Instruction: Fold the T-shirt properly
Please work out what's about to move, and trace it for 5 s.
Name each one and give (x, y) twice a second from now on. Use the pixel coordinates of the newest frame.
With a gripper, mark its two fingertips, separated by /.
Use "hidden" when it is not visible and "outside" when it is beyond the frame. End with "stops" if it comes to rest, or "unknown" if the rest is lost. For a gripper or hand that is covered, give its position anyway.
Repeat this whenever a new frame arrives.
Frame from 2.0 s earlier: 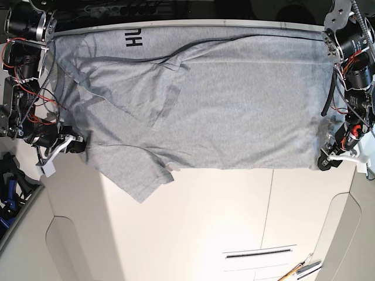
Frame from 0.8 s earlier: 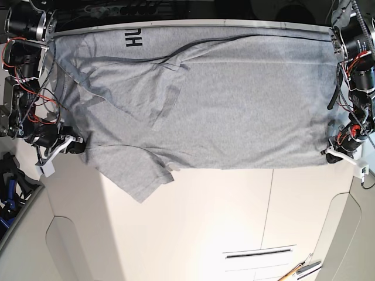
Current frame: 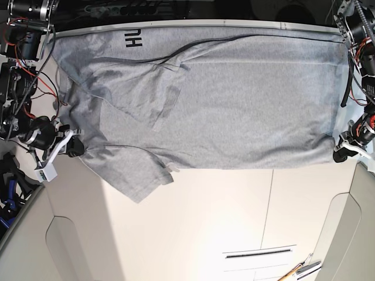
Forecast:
grey T-shirt: (196, 100) (195, 94) (193, 84) (193, 80) (192, 79) (189, 75) (185, 71) stops
robot's left gripper: (333, 162)/(333, 162) (347, 149)/(346, 149) (355, 127)/(355, 127) (350, 112)/(350, 112) (352, 107)/(351, 107) (348, 96)/(348, 96) (357, 88)/(357, 88) (357, 86)/(357, 86) (357, 86)/(354, 87) (358, 88)/(355, 89) (359, 89)/(356, 90)
robot's right gripper: (78, 153)/(77, 153) (78, 136)/(78, 136) (58, 133)/(57, 133) (60, 114)/(60, 114) (58, 112)/(57, 112) (49, 115)/(48, 115) (50, 111)/(49, 111) (52, 97)/(52, 97) (55, 99)/(48, 100) (51, 146)/(43, 147) (95, 136)/(82, 136)

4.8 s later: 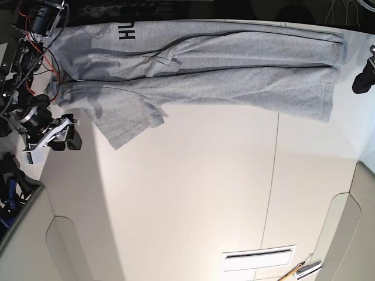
robot's left gripper: (359, 89)/(356, 90) (359, 89)/(356, 90) (359, 89)/(356, 90) (359, 90)/(356, 90) (359, 90)/(356, 91) (359, 90)/(356, 91) (362, 93)/(358, 95) (362, 88)/(355, 91) (355, 76)/(349, 81) (337, 77)/(331, 81) (327, 75)/(320, 78)
robot's right gripper: (76, 147)/(62, 147) (114, 138)/(100, 140) (109, 134)/(109, 134) (125, 117)/(124, 117) (139, 68)/(138, 68) (142, 52)/(141, 52) (147, 67)/(136, 72) (152, 71)/(140, 77) (156, 94)/(143, 101) (154, 99)/(141, 106) (153, 99)/(140, 106)

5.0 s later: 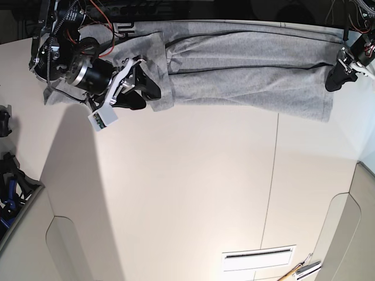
grey T-shirt: (192, 66) (192, 66) (188, 66) (183, 66) (162, 65) (149, 65) (142, 66) stops
robot's left gripper: (327, 75)/(320, 78) (322, 73)/(321, 74) (313, 80)/(312, 80) (300, 96)/(299, 95) (244, 80)/(243, 78) (185, 64)/(184, 62) (173, 78)/(167, 68) (185, 82)/(176, 67) (228, 75)/(217, 56) (198, 44)/(196, 24) (190, 50)/(193, 32)
robot's right gripper: (153, 99)/(140, 106) (153, 100)/(140, 107) (128, 114)/(114, 120) (60, 117)/(47, 116) (51, 115)/(38, 114) (38, 116)/(24, 115) (39, 117)/(26, 117) stops

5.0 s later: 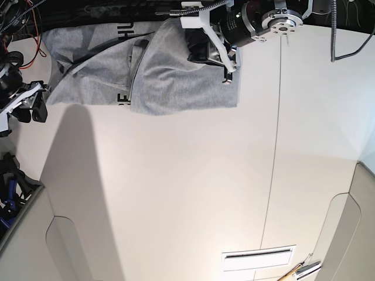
robot's left gripper: (190, 50)/(193, 32) (191, 51)/(194, 33) (188, 50)/(192, 32) (183, 45)/(187, 30) (174, 39)/(174, 38) (174, 38)/(174, 37) (178, 55)/(179, 53) (148, 60)/(148, 59) (157, 62)/(155, 52) (164, 50)/(162, 32) (147, 63)/(145, 50)

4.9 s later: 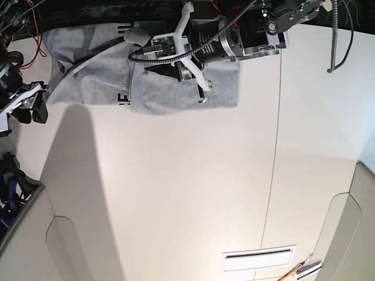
robot's left gripper: (146, 58)/(144, 39) (147, 46)/(147, 45) (150, 44)/(150, 44) (145, 51)/(144, 50) (144, 103)/(136, 84) (145, 105)/(137, 86) (145, 105)/(137, 86) (146, 106)/(138, 88) (149, 110)/(141, 92) (149, 110)/(141, 92) (174, 133)/(163, 117)
robot's right gripper: (39, 120)/(26, 120) (39, 120)/(26, 120) (39, 120)/(26, 119) (38, 122)/(25, 122) (28, 104)/(9, 100) (52, 87)/(36, 83) (61, 70)/(47, 67) (68, 72)/(55, 68) (60, 73)/(46, 69) (68, 72)/(57, 66) (68, 66)/(66, 65)

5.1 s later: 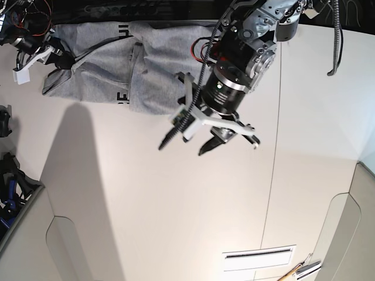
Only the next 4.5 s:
grey T-shirt: (147, 65) (150, 72) (149, 75) (147, 76) (144, 80) (159, 80) (177, 84) (192, 87) (202, 86) (207, 83)
robot's left gripper: (196, 144)/(183, 130) (259, 120)/(259, 120) (259, 75)/(258, 75) (252, 60)/(251, 59) (239, 59)/(238, 59) (239, 59)/(239, 59) stops
robot's right gripper: (67, 66)/(66, 66) (65, 90)/(64, 90) (59, 97)/(58, 97) (62, 99)/(61, 99) (58, 113)/(57, 113) (123, 103)/(122, 103) (158, 117)/(157, 117) (190, 119)/(189, 120) (214, 117)/(213, 119) (238, 97)/(236, 99)

